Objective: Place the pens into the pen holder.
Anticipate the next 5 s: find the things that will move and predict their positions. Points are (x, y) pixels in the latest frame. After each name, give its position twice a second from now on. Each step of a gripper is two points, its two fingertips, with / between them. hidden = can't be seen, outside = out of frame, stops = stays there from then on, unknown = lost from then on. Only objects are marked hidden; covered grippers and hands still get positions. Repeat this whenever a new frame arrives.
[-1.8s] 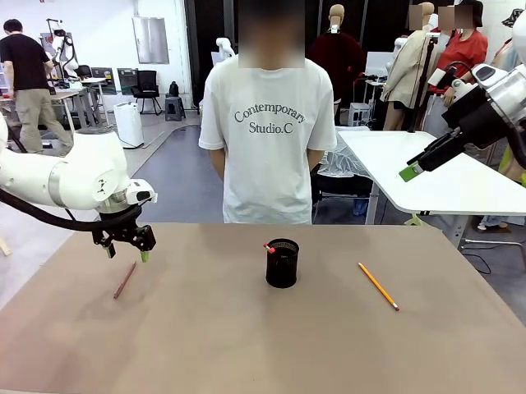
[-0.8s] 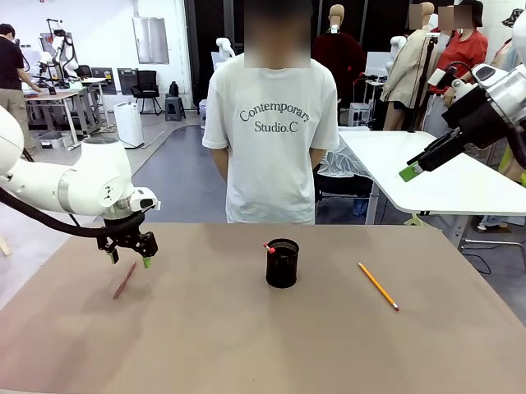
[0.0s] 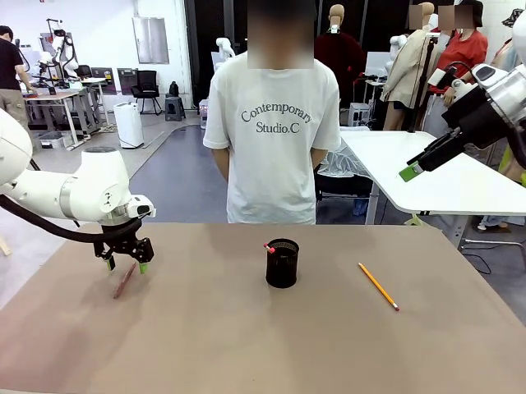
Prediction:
dark red pen: (125, 280) (125, 280) (136, 272) (148, 264) (157, 245) (166, 218) (164, 221) (187, 204) (226, 192) (259, 184) (268, 183)
robot's left gripper: (142, 273)/(113, 269) (137, 275)/(118, 272) (130, 274)/(126, 273) (150, 269)/(147, 269) (166, 226)/(165, 226) (171, 209)/(171, 208) (170, 213)/(170, 211) (190, 196)/(190, 194) (226, 181)/(226, 179) (262, 179)/(263, 176) (273, 177)/(273, 174)

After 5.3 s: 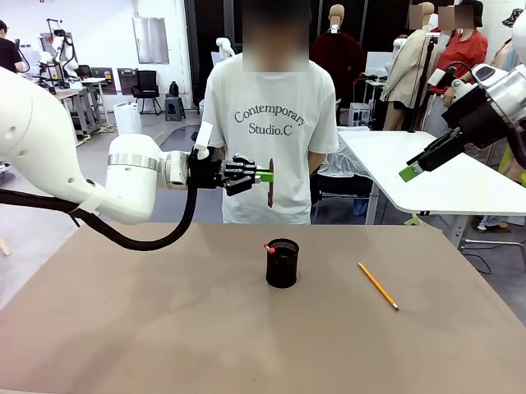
dark red pen: (271, 183) (279, 198) (290, 217) (290, 232) (283, 249) (279, 259) stops
robot's left gripper: (273, 177)/(273, 174) (278, 192)/(278, 190) (294, 212)/(295, 210) (293, 219)/(293, 217) (290, 224)/(292, 215) (279, 225)/(282, 209) (275, 223)/(278, 206) (276, 225)/(279, 208) (255, 227)/(258, 211) (218, 222)/(222, 205) (193, 212)/(194, 193)

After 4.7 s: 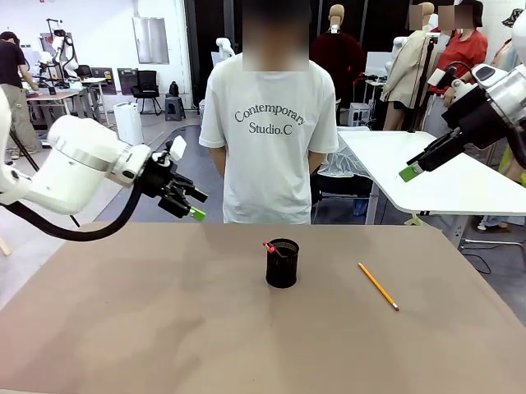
robot's left gripper: (206, 219)/(208, 200) (188, 210)/(189, 190) stops
robot's right gripper: (410, 168)/(403, 177) (410, 167)/(403, 177) (410, 167)/(403, 177) (410, 167)/(403, 177) (410, 167)/(403, 177) (410, 168)/(402, 177) (411, 196)/(391, 206) (392, 223)/(369, 233) (389, 231)/(365, 245) stops

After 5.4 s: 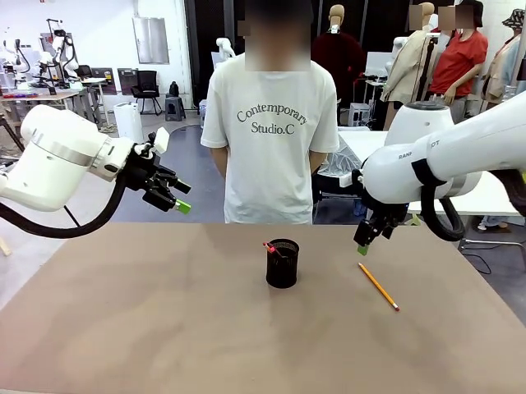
yellow pencil: (379, 286) (379, 286) (379, 286) (379, 286) (379, 286) (379, 286) (378, 286) (374, 283) (370, 280) (365, 267) (358, 238)
robot's right gripper: (386, 239)/(362, 253) (376, 257)/(353, 271) (378, 255)/(354, 265) (379, 260)/(353, 268) (379, 261)/(352, 268) (381, 266)/(355, 273) (381, 267)/(355, 274) (373, 268)/(359, 271) (365, 269)/(363, 270) (343, 247)/(341, 247) (336, 197)/(335, 197)

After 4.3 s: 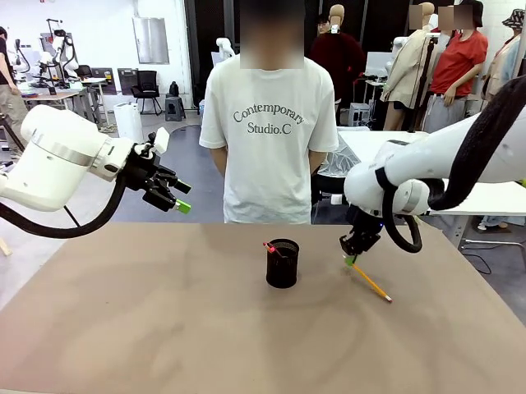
yellow pencil: (367, 278) (361, 250) (354, 221) (348, 192) (339, 190) (314, 181) (294, 194) (290, 208) (288, 228) (281, 245) (279, 248)
robot's right gripper: (353, 263)/(351, 263) (338, 218)/(336, 218) (340, 171)/(339, 171) (346, 166)/(345, 166) (341, 165)/(340, 166) (316, 155)/(315, 155) (295, 169)/(295, 170) (292, 184)/(291, 185) (288, 195)/(287, 196) (295, 192)/(292, 199) (301, 194)/(299, 205)

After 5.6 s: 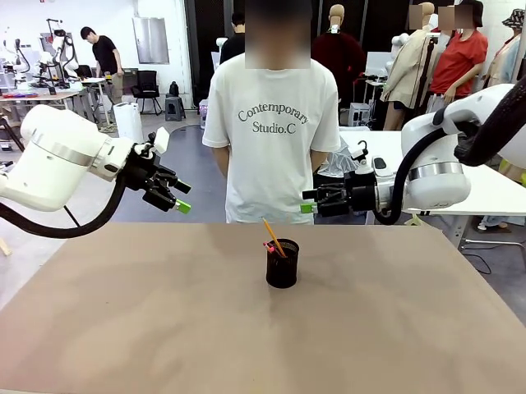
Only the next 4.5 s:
robot's right gripper: (303, 196)/(301, 207) (321, 200)/(322, 214) (350, 203)/(354, 220) (367, 198)/(373, 216) (367, 190)/(374, 206) stops

